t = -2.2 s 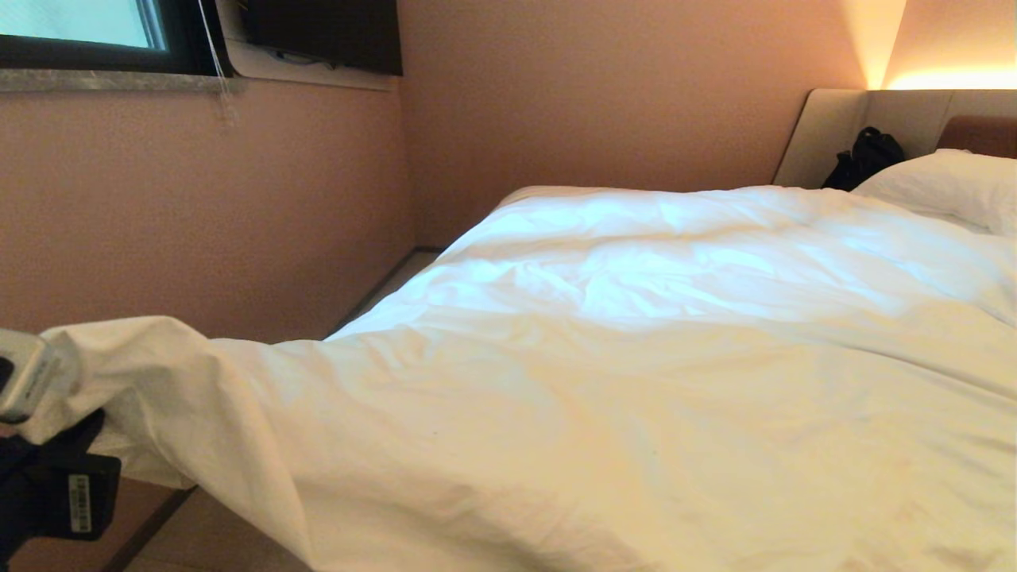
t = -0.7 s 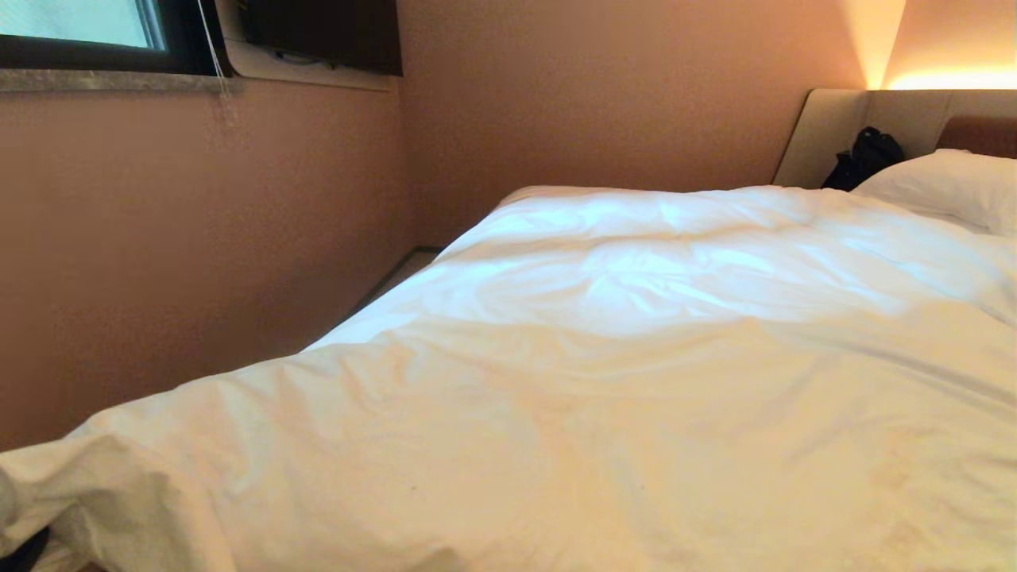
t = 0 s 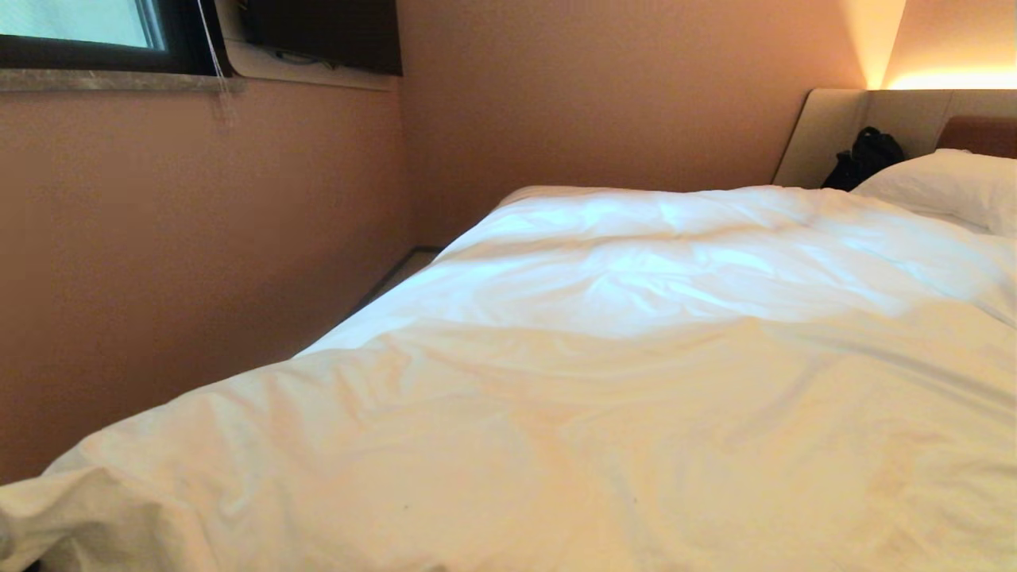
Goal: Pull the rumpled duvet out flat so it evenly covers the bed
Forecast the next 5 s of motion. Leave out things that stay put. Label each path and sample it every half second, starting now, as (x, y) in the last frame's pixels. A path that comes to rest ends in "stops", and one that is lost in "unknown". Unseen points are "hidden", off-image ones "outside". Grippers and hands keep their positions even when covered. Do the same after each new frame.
white duvet: (631, 396) (662, 394) (664, 394) (669, 394) (681, 392) (694, 390) stops

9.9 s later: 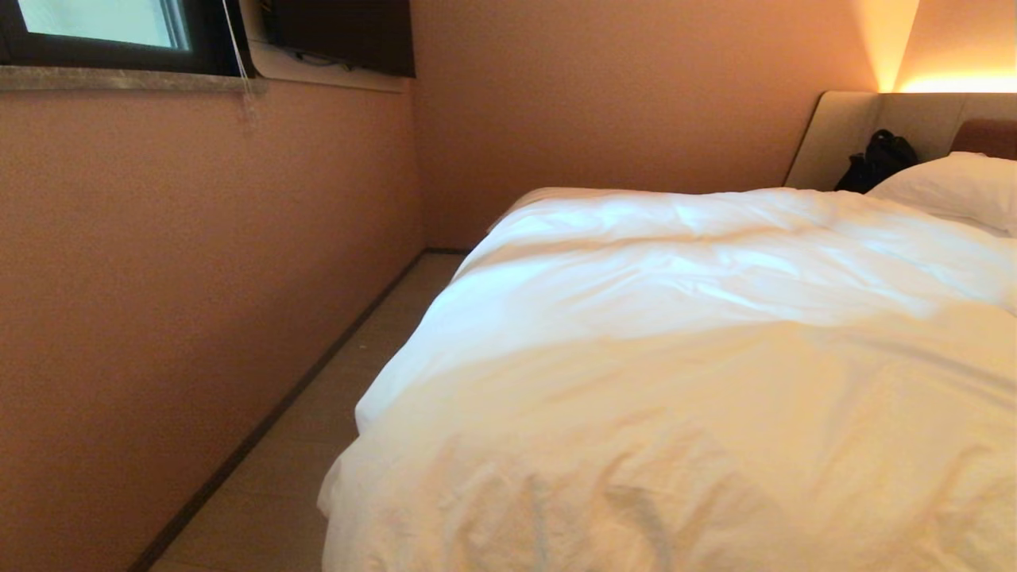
white duvet: (715, 389) (747, 388) (772, 386) (796, 384) (817, 382) (817, 374) (817, 366) (806, 353) (792, 339) stops

